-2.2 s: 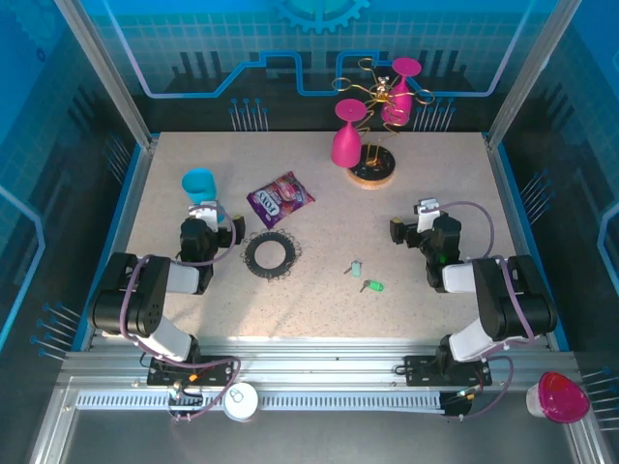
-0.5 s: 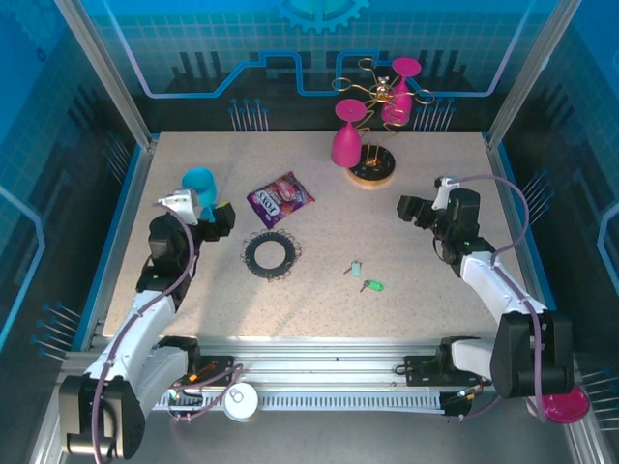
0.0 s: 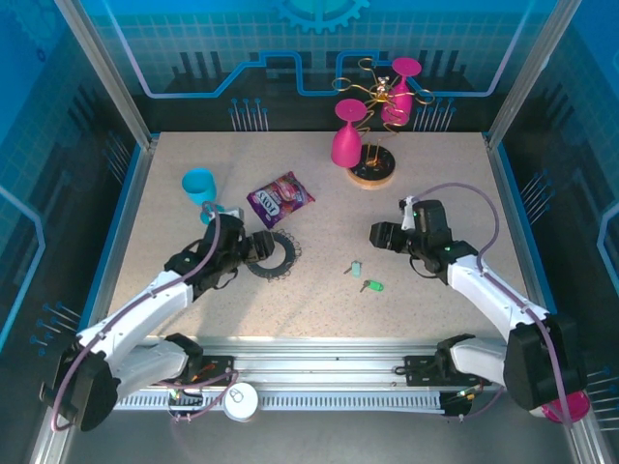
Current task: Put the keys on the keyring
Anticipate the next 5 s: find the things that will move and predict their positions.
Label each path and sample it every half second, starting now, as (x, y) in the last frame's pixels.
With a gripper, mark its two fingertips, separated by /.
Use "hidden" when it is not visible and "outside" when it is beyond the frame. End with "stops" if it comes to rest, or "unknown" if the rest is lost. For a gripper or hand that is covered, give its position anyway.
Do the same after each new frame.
metal keyring disc: (270, 254) (270, 254) (270, 254) (270, 254) (272, 254) (272, 254) (275, 259) (279, 266) (280, 276) stops
robot's left gripper: (241, 246)/(267, 240) (252, 273)/(270, 264) (262, 271)/(273, 265) (265, 275)/(270, 272) (267, 272)/(267, 272) (271, 257)/(271, 257) (277, 266)/(277, 266) (285, 265)/(285, 265) (283, 266)/(283, 266) (286, 268)/(286, 268) (286, 271)/(286, 271)
robot's right gripper: (374, 231)/(395, 234) (371, 239)/(392, 241) (374, 239)/(395, 241) (377, 240)/(397, 242) (377, 239)/(398, 242) (354, 247)/(373, 237) (317, 279)/(323, 260) (290, 297)/(293, 280) (290, 278)/(296, 263) (293, 274)/(297, 263) (302, 277)/(306, 265)

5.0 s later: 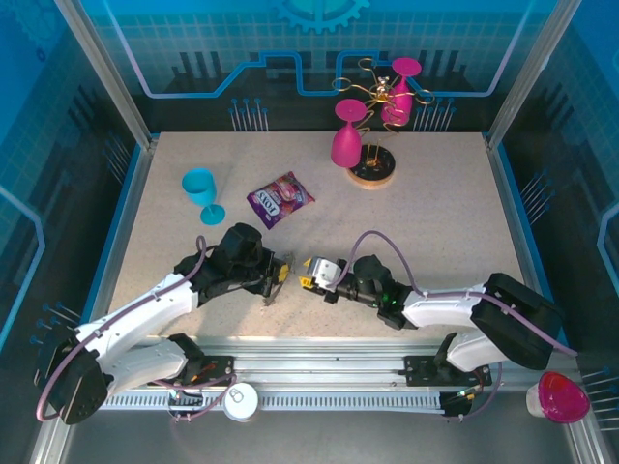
metal keyring disc: (280, 278) (280, 279) (282, 280) (296, 278) (308, 272) (307, 276) (305, 279) (304, 281) (301, 278) (298, 272) (294, 266)
robot's left gripper: (286, 271)/(286, 271) (287, 270)/(287, 270) (286, 271)/(286, 270) (256, 271)/(265, 252) (266, 253)/(278, 259) (298, 281)/(301, 294) (298, 262)/(303, 278) (300, 261)/(304, 275) (299, 258)/(302, 265) (299, 261)/(299, 262) (290, 245)/(290, 245)
robot's right gripper: (302, 277)/(306, 265) (297, 277)/(300, 268) (294, 268)/(294, 268) (302, 263)/(302, 262) (308, 253)/(308, 253) (309, 256)/(309, 255) (309, 256)/(309, 255) (305, 256)/(306, 256) (304, 256)/(304, 256) (305, 252)/(305, 252) (314, 239)/(323, 227)

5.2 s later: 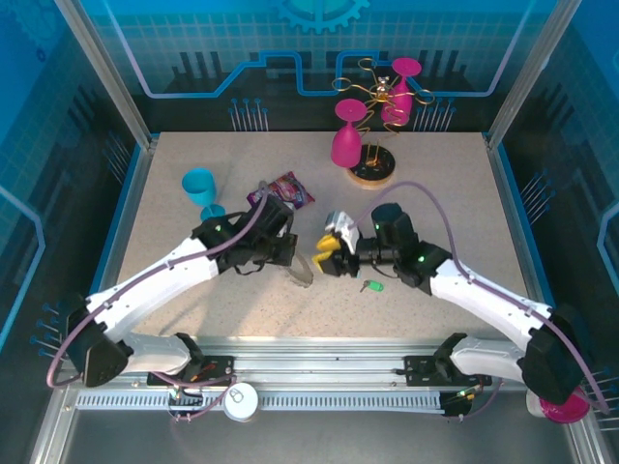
metal keyring disc: (293, 263) (292, 269) (291, 275) (299, 278) (308, 280) (312, 271) (309, 275) (313, 276) (316, 281) (313, 282) (310, 279)
robot's left gripper: (288, 249)/(288, 249) (290, 257)/(290, 257) (296, 265)/(296, 265) (298, 266)/(298, 266) (283, 253)/(297, 234) (281, 242)/(292, 256) (302, 260)/(304, 273) (301, 261)/(303, 275) (304, 260)/(305, 270) (307, 267)/(307, 267) (306, 270)/(306, 270)
robot's right gripper: (314, 259)/(318, 247) (297, 283)/(299, 273) (299, 273)/(302, 262) (297, 268)/(299, 262) (304, 265)/(305, 265) (310, 258)/(310, 258) (312, 262)/(312, 262) (316, 262)/(316, 261) (312, 267)/(312, 267) (309, 265)/(309, 265) (323, 267)/(325, 256)

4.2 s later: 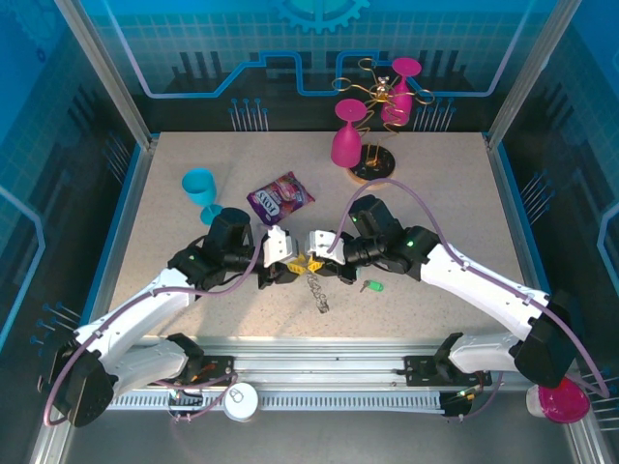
metal keyring disc: (315, 284) (312, 281) (308, 278) (306, 280) (304, 283) (307, 284) (312, 277) (311, 273) (307, 272) (300, 272) (298, 274)
robot's left gripper: (305, 262)/(306, 270) (307, 268)/(307, 268) (307, 268)/(307, 268) (308, 267)/(308, 267) (308, 265)/(309, 271) (309, 272)/(309, 272) (307, 265)/(307, 265) (305, 262)/(305, 262) (295, 257)/(295, 257) (292, 257)/(292, 257) (292, 261)/(292, 261)
robot's right gripper: (311, 267)/(310, 267) (309, 266)/(309, 264) (322, 272)/(323, 262) (313, 268)/(313, 262) (312, 270)/(312, 269) (313, 272)/(313, 271) (331, 256)/(337, 242) (336, 251)/(342, 244) (353, 262)/(360, 260) (361, 274)/(372, 275) (365, 280)/(374, 282)

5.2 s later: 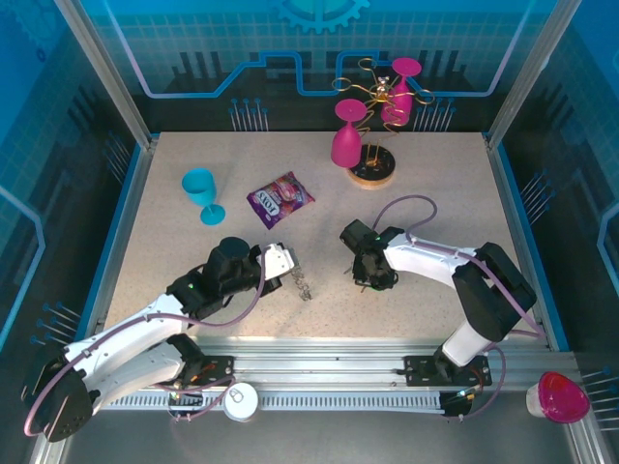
key with green tag: (372, 286) hidden hidden hidden hidden (323, 278) hidden hidden hidden (321, 254) (321, 254)
robot's right gripper: (366, 281)/(373, 283) (366, 281)/(371, 282) (366, 280)/(367, 280) (336, 269)/(336, 269) (322, 276)/(322, 275) (325, 264)/(325, 264) (323, 250)/(323, 250) (324, 254)/(324, 254) (323, 258)/(327, 256) stops

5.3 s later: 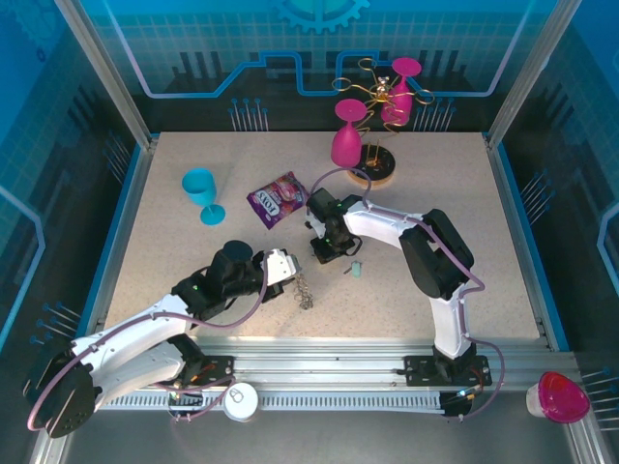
key with green tag: (321, 254) (321, 254) (321, 254) hidden (316, 272) (310, 276) (305, 277) stops
robot's right gripper: (324, 260)/(328, 258) (325, 259)/(327, 258) (326, 254)/(326, 253) (324, 257)/(324, 256) (319, 272)/(319, 272) (311, 272)/(311, 272) (307, 273)/(307, 272) (307, 267)/(307, 267) (305, 261)/(305, 261) (306, 253)/(307, 253) (317, 260)/(317, 260)

